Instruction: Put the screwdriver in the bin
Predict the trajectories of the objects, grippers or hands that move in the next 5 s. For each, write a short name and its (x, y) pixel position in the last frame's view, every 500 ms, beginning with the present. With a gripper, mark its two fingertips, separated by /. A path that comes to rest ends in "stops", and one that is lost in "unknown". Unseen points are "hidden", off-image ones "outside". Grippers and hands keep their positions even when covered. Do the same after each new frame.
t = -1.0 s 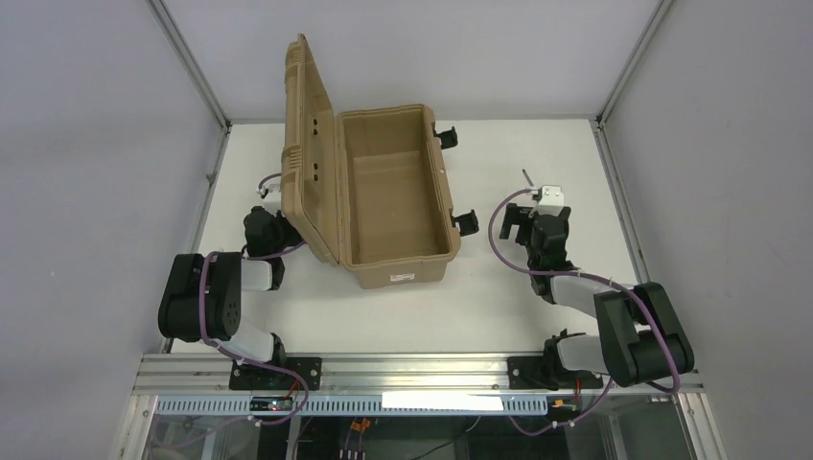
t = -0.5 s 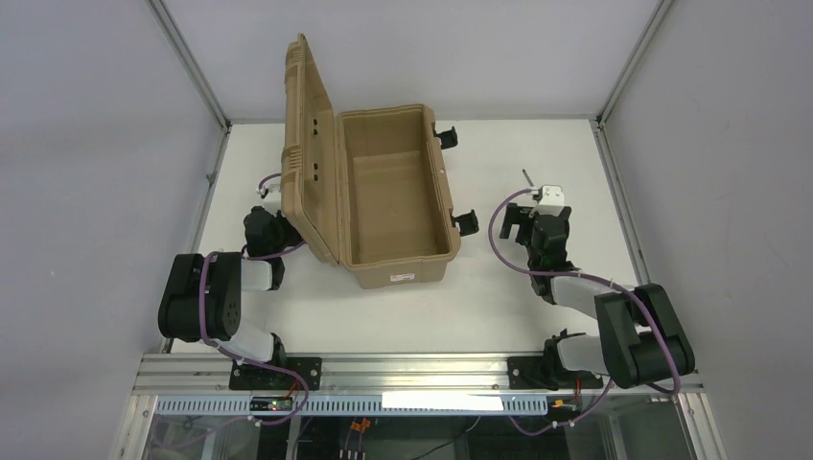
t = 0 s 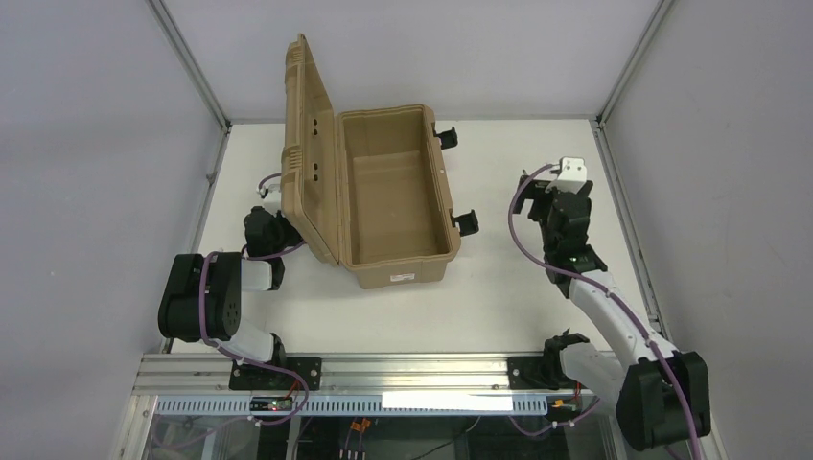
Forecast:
black and yellow screwdriver: (542, 201) (542, 201) (542, 201) (542, 201) (542, 201) (542, 201) (542, 200) (541, 197) (553, 165) (561, 125) (525, 117)
right gripper: (516, 212)/(560, 221) (531, 179)/(583, 187) (545, 153)/(603, 161) (547, 144)/(606, 151) (533, 159)/(583, 161) (523, 192)/(566, 195) (525, 208)/(558, 207) (535, 211)/(550, 209) (548, 180)/(560, 180) (554, 143)/(569, 143) (519, 138)/(534, 137)

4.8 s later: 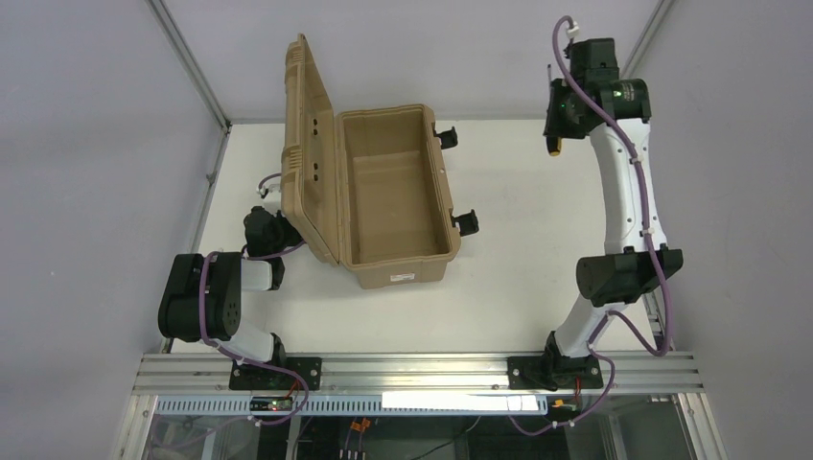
black and yellow screwdriver: (553, 116) (477, 118) (422, 141) (408, 165) (401, 191) (400, 210) stops
right gripper: (546, 136)/(561, 136) (472, 141)/(487, 138) (418, 160)/(433, 157) (404, 183)/(419, 180) (398, 209)/(412, 207) (395, 226)/(410, 224) (381, 230)/(417, 226) (370, 208)/(416, 202) (372, 179)/(423, 172) (396, 156)/(452, 149) (473, 143)/(530, 143)

